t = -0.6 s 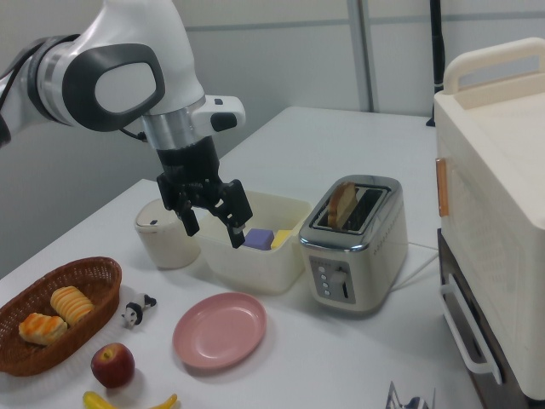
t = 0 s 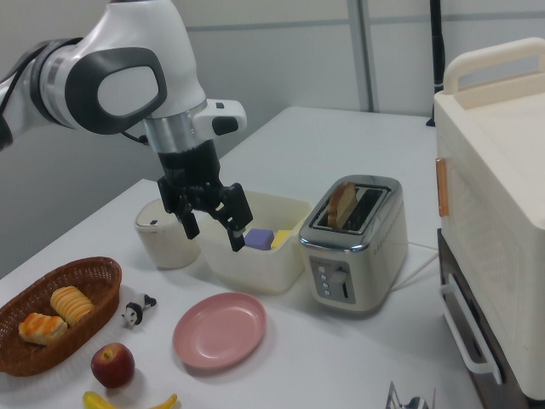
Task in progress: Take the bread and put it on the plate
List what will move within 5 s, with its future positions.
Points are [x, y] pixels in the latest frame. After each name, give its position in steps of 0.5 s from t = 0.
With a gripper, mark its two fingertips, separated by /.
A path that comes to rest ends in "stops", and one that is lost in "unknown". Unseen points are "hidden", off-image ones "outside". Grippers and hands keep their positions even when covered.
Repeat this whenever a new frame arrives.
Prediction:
slice of toast bread: [341, 221] [341, 221] [341, 221] [341, 221] [342, 220] [343, 220] [333, 213] [315, 199] [297, 185] [250, 215] [202, 269]
gripper: [239, 248]/[197, 237] [251, 240]/[210, 230] [298, 228]/[258, 220] [333, 215]/[294, 209] [352, 220]/[316, 214] [347, 216]/[333, 214] [341, 202]/[336, 201] [327, 165]/[323, 165] [298, 155]/[294, 155] [252, 201]/[248, 200] [200, 250]/[195, 249]

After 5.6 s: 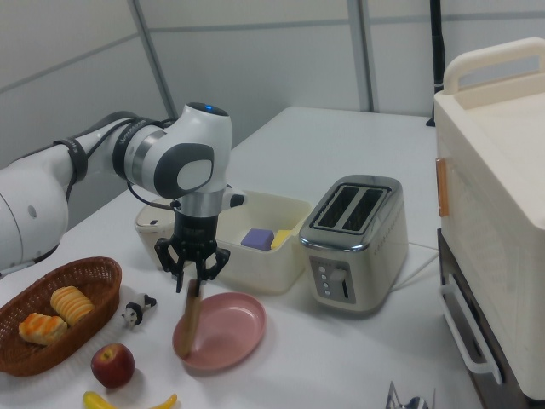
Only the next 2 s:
slice of toast bread: [191, 319] [209, 322] [228, 325] [232, 325] [232, 325]
gripper: [196, 293]/[182, 291] [226, 295]/[181, 289] [252, 294]/[208, 292] [263, 262]/[225, 257] [256, 242]/[223, 230]

